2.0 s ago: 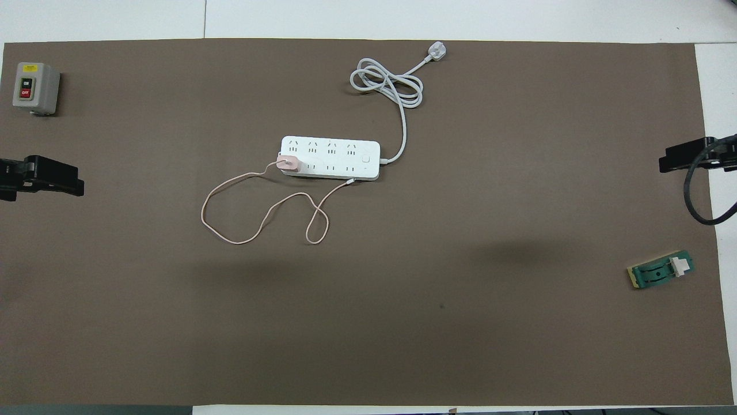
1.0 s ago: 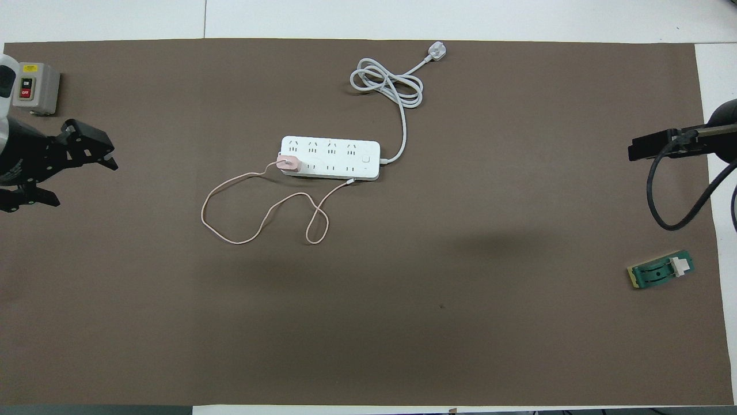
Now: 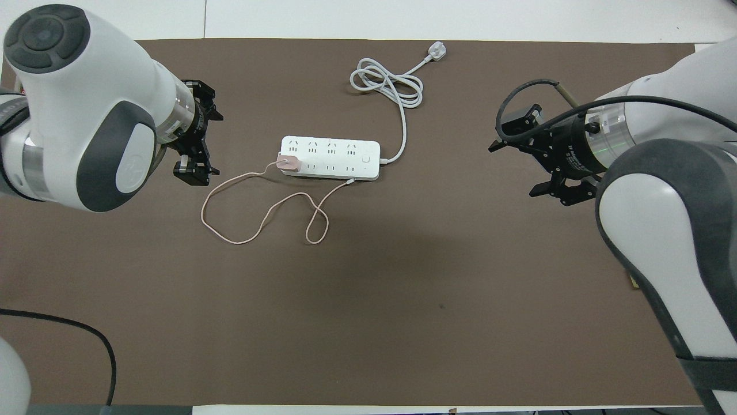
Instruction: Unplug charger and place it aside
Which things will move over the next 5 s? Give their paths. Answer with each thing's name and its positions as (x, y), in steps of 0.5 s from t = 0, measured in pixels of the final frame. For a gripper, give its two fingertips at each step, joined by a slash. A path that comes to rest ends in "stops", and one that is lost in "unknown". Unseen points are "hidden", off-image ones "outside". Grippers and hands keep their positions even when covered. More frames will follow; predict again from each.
robot's left gripper: (217, 120)/(214, 170) (258, 129)/(258, 173) (283, 126)/(283, 168) (287, 125)/(286, 166) (290, 127)/(288, 168) (288, 134)/(286, 175) (285, 136)/(282, 177) (278, 133)/(276, 174) (280, 132)/(279, 174) stops
robot's right gripper: (530, 189)/(493, 148) (458, 181)/(443, 132) (420, 166)/(417, 121) (384, 184)/(380, 143) (378, 190)/(372, 150) (377, 182)/(370, 144) (376, 175)/(369, 137) (373, 176)/(366, 138) (367, 177)/(359, 139) (356, 175)/(350, 137) (356, 173)/(350, 134)

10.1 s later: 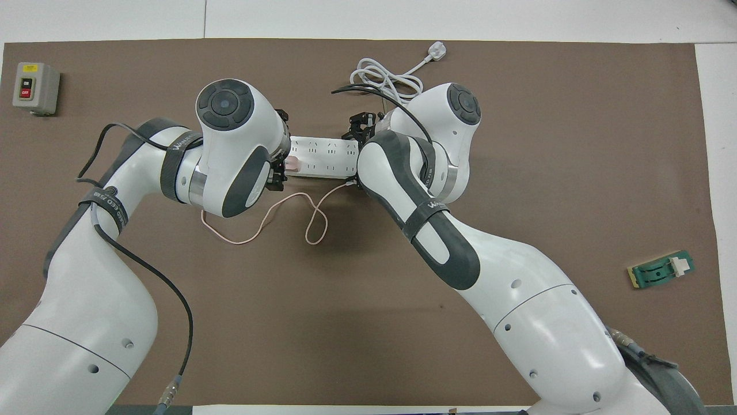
pink charger with cable: (288, 164) (288, 164) (288, 164) (288, 164) (288, 164) (288, 164) (284, 159) (269, 139) (272, 147) (253, 150) (163, 147)
robot's left gripper: (285, 136)/(282, 176) (285, 136)/(282, 176) (285, 136)/(283, 176) (285, 136)/(283, 176) (287, 148)/(286, 170) (288, 156)/(287, 169) (288, 155)/(287, 169) (266, 132)/(264, 148) (270, 139)/(268, 154) (255, 143)/(248, 157) (166, 142)/(151, 151)
robot's right gripper: (350, 178)/(345, 140) (350, 178)/(346, 140) (350, 177)/(346, 140) (350, 177)/(346, 140) (350, 177)/(346, 140) (350, 177)/(346, 140) (350, 177)/(346, 140) (350, 177)/(346, 140) (351, 177)/(347, 139) (355, 176)/(347, 138) (397, 169)/(375, 129)

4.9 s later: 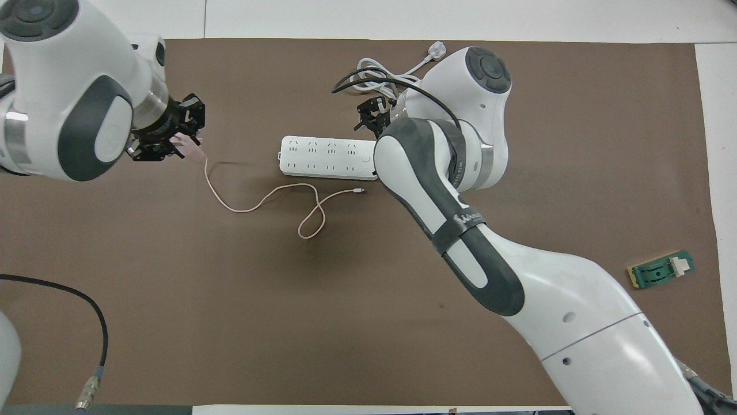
pink charger with cable: (187, 146) (101, 149) (75, 163) (94, 190) (89, 221) (101, 223) (112, 220) (122, 221) stops
robot's left gripper: (196, 141)/(183, 152) (111, 144)/(95, 150) (84, 160)/(73, 163) (102, 186)/(96, 187) (95, 218)/(93, 219) (107, 220)/(106, 221) (118, 217)/(116, 218) (119, 217)/(115, 221) (63, 207)/(53, 215) outside outside
robot's right gripper: (376, 170)/(359, 130) (447, 161)/(414, 126) (507, 141)/(464, 111) (580, 128)/(529, 101) (696, 159)/(636, 139) (734, 153)/(673, 148) outside/(692, 146) outside/(684, 146) outside/(680, 151) outside/(676, 154) (736, 161)/(675, 154)

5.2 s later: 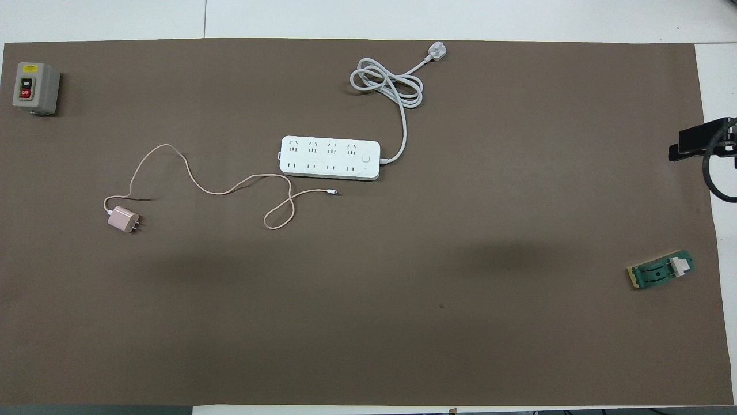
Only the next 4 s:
robot's left gripper: outside (45, 193)/outside (84, 185)/(22, 197) (95, 191)/(33, 202) (110, 195)/(47, 201) stops

